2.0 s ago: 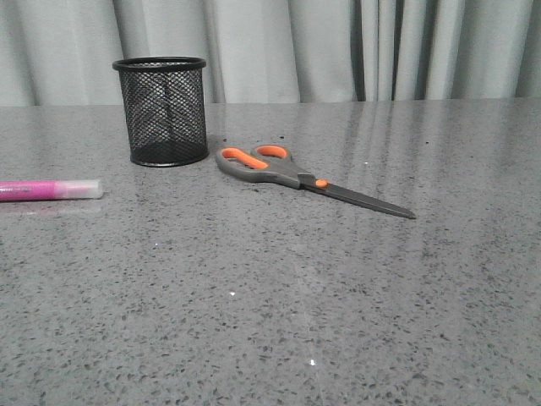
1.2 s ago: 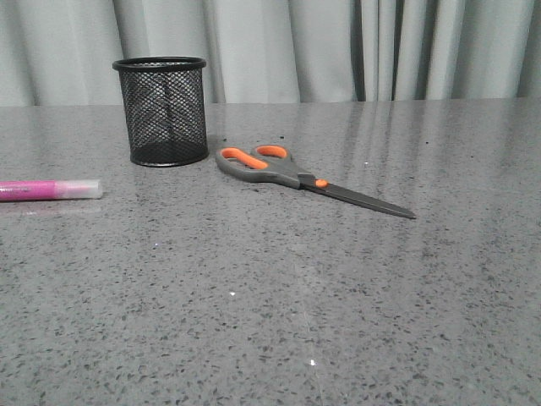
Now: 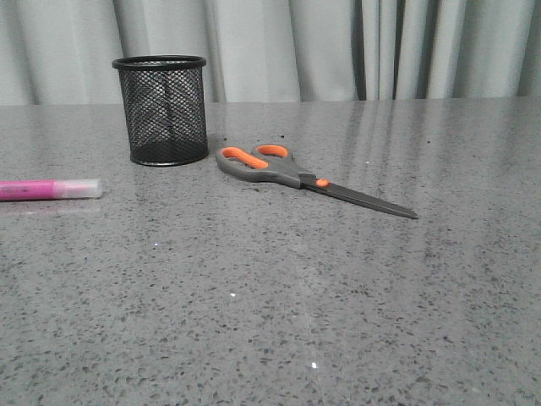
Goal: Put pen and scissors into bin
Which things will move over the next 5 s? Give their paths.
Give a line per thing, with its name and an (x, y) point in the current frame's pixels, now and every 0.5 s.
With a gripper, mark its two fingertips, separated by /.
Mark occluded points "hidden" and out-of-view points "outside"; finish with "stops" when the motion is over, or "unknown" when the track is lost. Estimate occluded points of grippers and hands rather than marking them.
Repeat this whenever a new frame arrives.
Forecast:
pink pen with clear cap: (41, 190) (41, 190) (41, 190) (41, 190) (41, 190) (41, 190) (41, 190) (42, 169) hidden (189, 39) (171, 96)
robot's left gripper: outside outside outside outside (10, 164)/(5, 189) (43, 202)/(29, 226) (48, 228)/(35, 248) (51, 206)/(49, 211) outside (215, 76)/(219, 77) (206, 69)/(225, 71)

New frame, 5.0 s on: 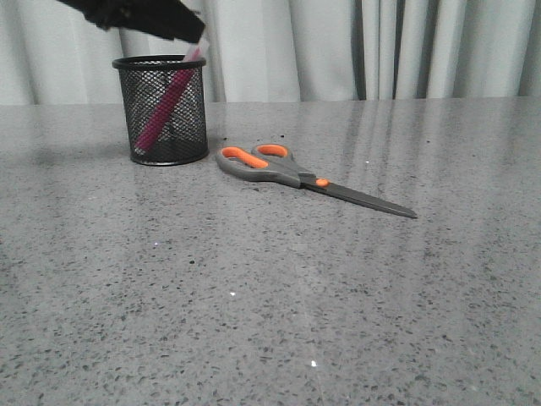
grey and orange scissors: (303, 178) (303, 178) (303, 178) (303, 178) (302, 178) (302, 178) (301, 177) (296, 51) (199, 0) (158, 1) (157, 18)
robot's left gripper: (206, 69)/(225, 71) outside outside outside outside outside stops
robot's right gripper: outside outside outside (293, 99)/(329, 93) (263, 156)/(297, 143) (263, 185)/(296, 170) (275, 183)/(291, 175) (280, 22)/(298, 21) outside outside outside

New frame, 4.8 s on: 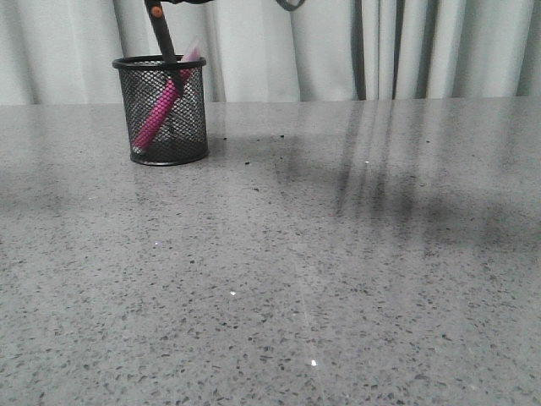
grey and orange scissors: (154, 3) (164, 48) (160, 61) (149, 66) (140, 69) stops
robot's right gripper: outside (142, 32)/(163, 30) (139, 46)/(161, 44) outside outside outside stops

